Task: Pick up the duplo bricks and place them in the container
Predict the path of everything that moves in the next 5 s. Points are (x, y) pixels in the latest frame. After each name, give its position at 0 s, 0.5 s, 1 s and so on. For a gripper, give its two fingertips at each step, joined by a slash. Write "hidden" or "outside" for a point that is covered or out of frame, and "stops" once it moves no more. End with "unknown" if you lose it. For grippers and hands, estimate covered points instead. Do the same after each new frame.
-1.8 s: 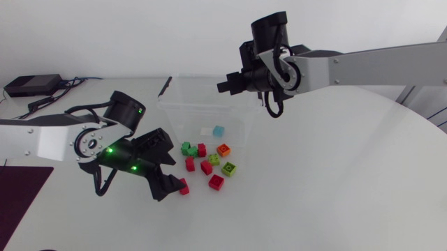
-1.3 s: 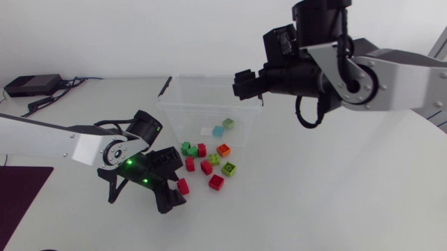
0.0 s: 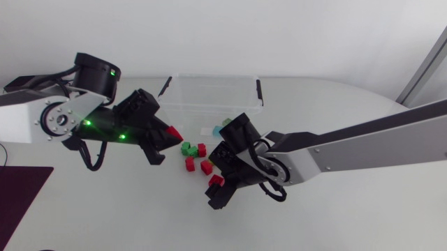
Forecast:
red duplo brick: (174, 134) (175, 94) (178, 73) (185, 83) (194, 134) stops
red duplo brick: (217, 182) hidden hidden hidden (241, 114) (237, 81) (233, 96) (229, 112) (227, 118) stops
red duplo brick: (190, 164) (190, 164) (190, 164) (190, 164) (190, 164) (190, 164) (190, 164) (190, 164) (190, 164) (191, 165) (176, 146)
robot's left gripper: (175, 137)/(180, 146) (174, 85)/(182, 91) (179, 77)/(186, 82) (183, 76)/(192, 80) (169, 71)/(191, 81) (164, 123)/(181, 143) (179, 150)/(190, 172) (183, 155)/(191, 177) (186, 156)/(193, 178) (197, 166)/(200, 178) (183, 148)/(187, 157)
robot's right gripper: (210, 196)/(226, 175) (207, 195)/(220, 175) (215, 190)/(223, 179) (223, 172)/(230, 165) (240, 122)/(248, 116) (231, 82)/(240, 78) (223, 86)/(236, 80) (223, 87)/(245, 77) (244, 130)/(266, 116) (238, 166)/(258, 149) (225, 184)/(241, 166)

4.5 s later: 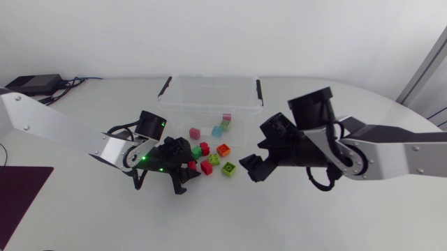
red duplo brick: (191, 165) (176, 146) (166, 114) (171, 114) (180, 121) (187, 126) stops
lime duplo brick: (229, 169) (229, 169) hidden hidden hidden (245, 87) (237, 94) (239, 139) (240, 138) (242, 138) hidden
green duplo brick: hidden (186, 148) (186, 148) (186, 148) (186, 148) (186, 148) (186, 148) (185, 148) (182, 147) (178, 146) (170, 136)
robot's left gripper: (197, 166)/(200, 178) (183, 148)/(187, 157) (173, 116)/(177, 125) (178, 77)/(185, 84) (186, 81)/(194, 86) (152, 75)/(175, 86) (149, 124)/(171, 136) (169, 147)/(189, 157) (177, 147)/(193, 153) (182, 150)/(188, 153) (168, 143)/(174, 146)
robot's right gripper: (238, 166)/(258, 149) (225, 184)/(241, 166) (223, 178)/(235, 164) (230, 174)/(236, 168) (243, 142)/(250, 136) (243, 91)/(251, 86) (233, 89)/(240, 85) (224, 95)/(244, 85) (238, 129)/(261, 113) (231, 166)/(251, 149) (225, 165)/(243, 150)

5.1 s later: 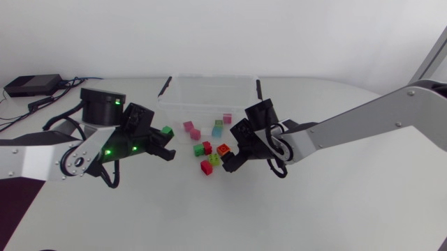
green duplo brick: (167, 132) (161, 121) (156, 117) (150, 114) (145, 111) (147, 92) (184, 104) (202, 125) stops
orange duplo brick: (223, 150) (223, 150) hidden hidden (225, 151) (230, 154) (241, 132) (243, 87) (237, 87) (231, 118) (240, 122)
robot's left gripper: (166, 137)/(172, 140) (161, 127)/(167, 130) (155, 123)/(162, 126) (151, 118)/(157, 122) (146, 117)/(153, 121) (148, 101)/(155, 105) (189, 85)/(196, 87) (176, 85)/(199, 94) (170, 130)/(191, 149) (191, 162)/(207, 182) (199, 161)/(214, 179)
robot's right gripper: (223, 161)/(241, 147) (222, 158)/(239, 145) (219, 158)/(233, 147) (218, 159)/(232, 150) (219, 156)/(231, 149) (227, 159)/(234, 155) (235, 137)/(244, 132) (244, 81)/(254, 78) (227, 86)/(235, 84) (217, 85)/(239, 78) (249, 83)/(278, 75)

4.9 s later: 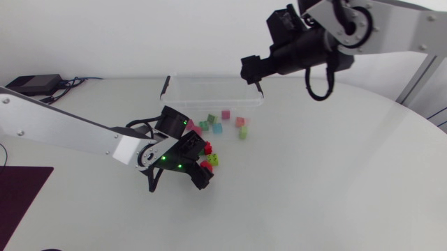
red duplo brick: (207, 167) (205, 168) (188, 124) (184, 74) (182, 73) (190, 100) (204, 116) stops
lime duplo brick: (212, 160) (212, 160) (212, 160) (212, 160) (212, 160) (212, 160) (212, 160) (211, 162) (209, 164) (206, 165) (218, 123)
robot's left gripper: (198, 161)/(213, 180) (203, 167)/(209, 174) (187, 125)/(194, 132) (183, 73)/(192, 78) (180, 73)/(189, 76) (179, 75)/(195, 79) (166, 73)/(191, 79) (151, 74)/(177, 80) (135, 90)/(161, 99) (124, 106)/(149, 117) (150, 129)/(170, 144)
robot's right gripper: (239, 79)/(267, 72) (279, 120)/(307, 111) (259, 170)/(279, 152) (233, 188)/(240, 162) (221, 174)/(227, 152) (216, 174)/(219, 154) (214, 174)/(216, 155) (212, 175)/(214, 158) (207, 172)/(208, 162) (205, 172)/(206, 164) (205, 144)/(208, 135)

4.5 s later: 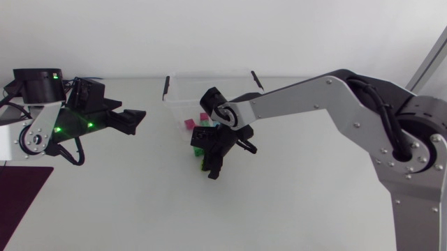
lime duplo brick: (206, 165) (218, 123) (230, 81) (235, 58) (230, 84) (229, 120) (230, 121) (230, 122) hidden hidden (230, 130)
green duplo brick: (199, 150) (199, 150) (199, 150) (199, 150) (199, 149) (194, 143) (184, 119) (174, 69) (181, 73) (195, 111) (200, 120)
robot's left gripper: (124, 106)/(149, 117) (150, 129)/(170, 144) (181, 154)/(196, 172) (190, 146)/(205, 163) (197, 145)/(209, 160) (197, 155)/(201, 160) (185, 124)/(190, 129) (178, 71)/(184, 74) (179, 66)/(191, 71) (180, 73)/(202, 86) (185, 117)/(198, 140)
robot's right gripper: (205, 172)/(206, 164) (205, 144)/(208, 135) (220, 96)/(226, 88) (232, 64)/(238, 59) (225, 69)/(237, 60) (227, 89)/(243, 76) (224, 136)/(236, 115) (222, 157)/(231, 138) (218, 158)/(224, 139) (219, 161)/(224, 142) (233, 161)/(239, 139)

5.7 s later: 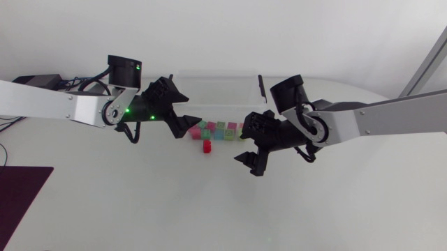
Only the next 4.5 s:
red duplo brick: (207, 146) (207, 146) (207, 146) (207, 146) (206, 147) (200, 150) (184, 75) (193, 72) (193, 111) (193, 111)
robot's left gripper: (190, 102)/(202, 124) (180, 82)/(199, 105) (188, 152)/(194, 175) (198, 139)/(204, 159) (209, 142)/(214, 161) (202, 150)/(204, 158) (188, 76)/(193, 83) (193, 71)/(205, 79) (164, 33)/(192, 45) (83, 26)/(125, 39)
robot's right gripper: (235, 162)/(242, 140) (238, 132)/(248, 113) (237, 125)/(249, 103) (252, 134)/(265, 108) (257, 140)/(270, 114) (261, 141)/(274, 115) (271, 141)/(287, 112) (284, 147)/(301, 117) (309, 123)/(336, 93) (350, 119)/(391, 96)

